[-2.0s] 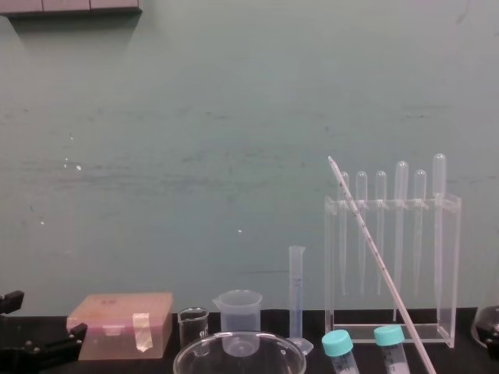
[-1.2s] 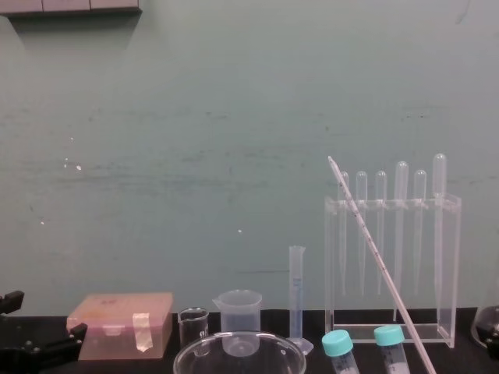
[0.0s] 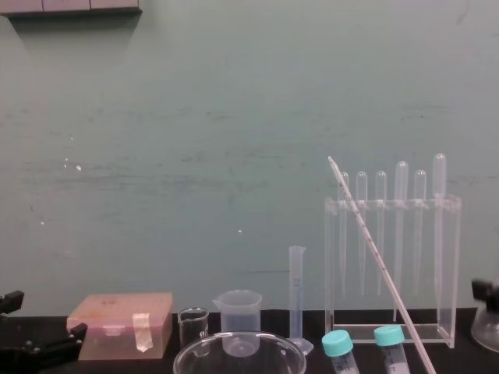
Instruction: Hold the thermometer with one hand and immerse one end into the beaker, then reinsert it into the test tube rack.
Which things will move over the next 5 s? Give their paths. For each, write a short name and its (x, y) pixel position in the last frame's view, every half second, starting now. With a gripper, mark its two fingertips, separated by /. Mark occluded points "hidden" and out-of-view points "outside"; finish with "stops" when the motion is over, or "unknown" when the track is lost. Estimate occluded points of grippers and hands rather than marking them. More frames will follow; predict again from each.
glass thermometer: (382, 266) (382, 266) (382, 266) (382, 266) (382, 266) (382, 266) (381, 266) (389, 254) (404, 223) (419, 188) (415, 161)
right black gripper: (475, 289)/(491, 300) (430, 196)/(460, 194) (361, 216)/(400, 209) (321, 228)/(364, 219) (321, 231)/(364, 221) (328, 229)/(354, 223) (339, 227)/(348, 224) (348, 205)/(355, 203) (368, 150)/(375, 148) (391, 87)/(397, 85) (390, 35)/(397, 34)

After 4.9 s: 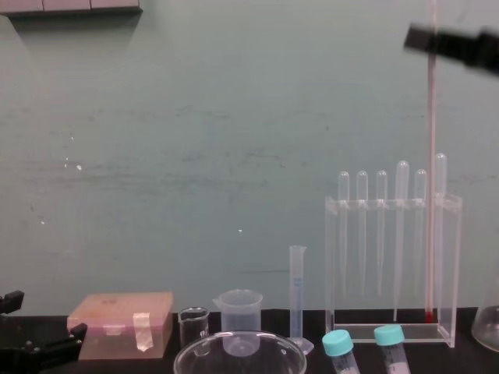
glass thermometer: (431, 160) (349, 164) (267, 168) (215, 177) (212, 202) (212, 225) (213, 225) (213, 224) (216, 223) (221, 222) (223, 223)
right black gripper: (409, 37)/(416, 36) (316, 27)/(324, 26) (224, 17)/(231, 17) (170, 50)/(178, 49) (174, 133)/(182, 132) (177, 172)/(184, 169) (178, 172)/(186, 170) (179, 171)/(187, 169) (182, 169)/(190, 166) (187, 168)/(195, 166) (189, 170)/(197, 168)

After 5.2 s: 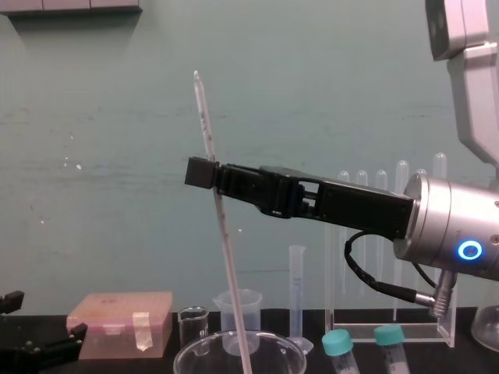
glass thermometer: (223, 224) (219, 225) (218, 226) (218, 226) (216, 226) (221, 210) (246, 156) (296, 120) (360, 148) (423, 176) (428, 196)
right black gripper: (189, 171)/(196, 169) (186, 175)/(193, 173) (183, 177)/(191, 175) (182, 177)/(190, 175) (181, 178)/(189, 175) (183, 132)/(191, 130) (188, 62)/(196, 61) outside outside (402, 65)/(410, 63) (395, 102)/(402, 100)

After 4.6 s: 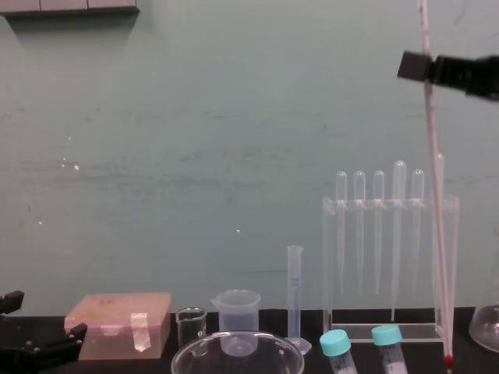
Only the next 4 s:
glass thermometer: (436, 182) (426, 199) (430, 214) (425, 228) (419, 237) (414, 244) (405, 252) (377, 266) (376, 266)
right black gripper: (402, 65)/(410, 63) (393, 111)/(400, 109) (397, 144)/(405, 141) (393, 170)/(401, 167) (387, 185)/(395, 182) (380, 195)/(389, 191) (372, 194)/(388, 189) (378, 206)/(405, 196) (429, 257)/(476, 239)

